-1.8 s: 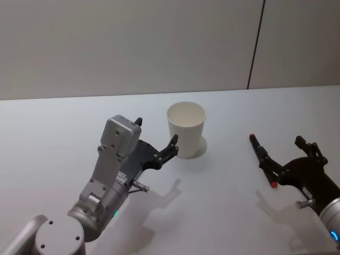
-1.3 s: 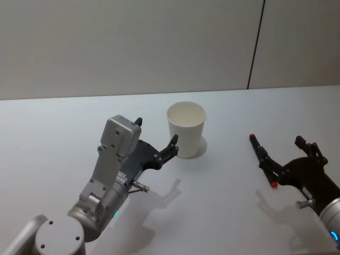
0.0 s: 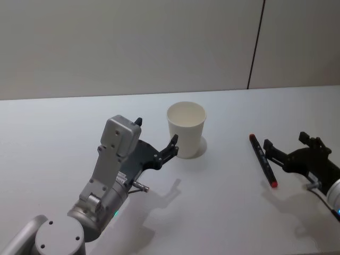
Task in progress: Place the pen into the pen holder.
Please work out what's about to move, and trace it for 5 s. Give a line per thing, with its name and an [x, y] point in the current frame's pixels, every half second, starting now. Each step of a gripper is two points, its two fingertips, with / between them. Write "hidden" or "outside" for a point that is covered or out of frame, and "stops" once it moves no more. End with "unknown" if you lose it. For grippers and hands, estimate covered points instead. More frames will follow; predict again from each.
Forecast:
robot's right gripper: [266, 145]/[300, 136] [266, 137]/[300, 129] [263, 136]/[295, 130] [263, 137]/[293, 132] [262, 135]/[292, 130] [257, 139]/[286, 134] [253, 145]/[282, 139] [247, 149]/[275, 142] [241, 148]/[269, 141] [245, 148]/[264, 143] [257, 152]/[263, 150]

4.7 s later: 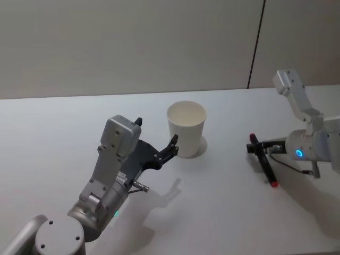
black marker with red ends: [263, 160] [266, 160] [267, 155] [265, 140] [259, 120] [249, 99] [240, 78] [230, 71] [218, 67] [207, 70] [196, 74]
robot's right gripper: [249, 149]/[264, 146] [258, 152]/[263, 151] [258, 149]/[263, 148] [257, 132]/[262, 131] [255, 108]/[260, 106] [250, 78]/[256, 76] [234, 68]/[241, 66] [223, 60]/[229, 57] [211, 57]/[218, 54] [200, 61]/[206, 58] [189, 67]/[195, 63]

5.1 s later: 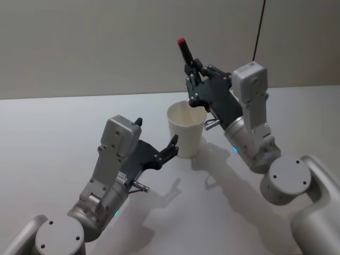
black marker with red ends: [194, 75] [190, 78] [188, 80] [176, 113] [181, 124] [180, 121] stops
robot's right gripper: [187, 68]/[193, 64] [183, 70]/[189, 67] [181, 73]/[187, 69] [173, 77]/[191, 66] [167, 82]/[199, 64] [174, 82]/[207, 64] [196, 83]/[231, 66] [223, 89]/[259, 73] [246, 105]/[282, 90] [259, 121]/[295, 106] [263, 127]/[299, 112]

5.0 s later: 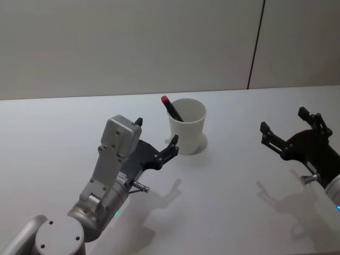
ballpoint pen with black grip: hidden hidden hidden hidden [99, 179] [99, 179] [99, 179] [99, 179] [98, 180] [99, 180] [98, 163]
robot's left gripper: [140, 123]/[174, 140] [137, 126]/[171, 143] [118, 137]/[152, 151] [100, 150]/[134, 160] [83, 166]/[118, 173] [73, 178]/[109, 183] [71, 180]/[107, 183] [81, 184]/[102, 185] [90, 191]/[98, 191] [92, 192]/[99, 192] [91, 175]/[98, 175]

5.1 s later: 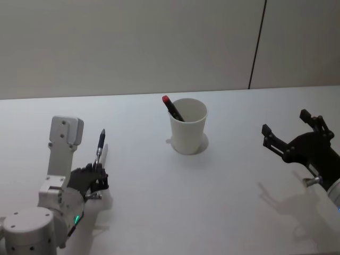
ballpoint pen with black grip: [98, 158] [104, 136] [119, 118] [140, 109] [165, 113] [189, 121] [203, 128] [210, 133] stops
robot's left gripper: [91, 171]/[97, 171] [94, 149]/[101, 150] [107, 131]/[113, 134] [126, 123]/[132, 127] [151, 125]/[156, 130] [174, 132]/[179, 138] [187, 140]/[192, 146] [191, 142]/[195, 149] stops
robot's right gripper: [265, 129]/[301, 114] [265, 129]/[301, 114] [265, 129]/[301, 114] [265, 129]/[301, 114] [265, 129]/[301, 114] [265, 129]/[301, 114] [265, 129]/[301, 114] [265, 129]/[301, 114] [265, 131]/[300, 115] [267, 133]/[299, 118] [264, 138]/[293, 124]

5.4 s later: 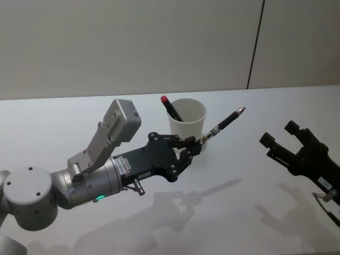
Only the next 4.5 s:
ballpoint pen with black grip: [211, 134] [211, 134] [211, 134] [211, 134] [211, 134] [211, 134] [211, 134] [211, 134] [213, 134] [219, 136]
robot's left gripper: [193, 143]/[197, 149] [193, 143]/[197, 149] [193, 143]/[197, 149] [193, 143]/[197, 149] [193, 143]/[197, 149] [193, 143]/[197, 149] [193, 143]/[197, 149] [192, 143]/[197, 149] [192, 142]/[198, 150] [189, 135]/[204, 157]
robot's right gripper: [263, 138]/[288, 126] [258, 133]/[277, 124] [242, 132]/[257, 124] [226, 130]/[241, 123] [223, 125]/[237, 120] [224, 120]/[235, 117] [226, 118]/[231, 116] [227, 116]/[229, 115] stops

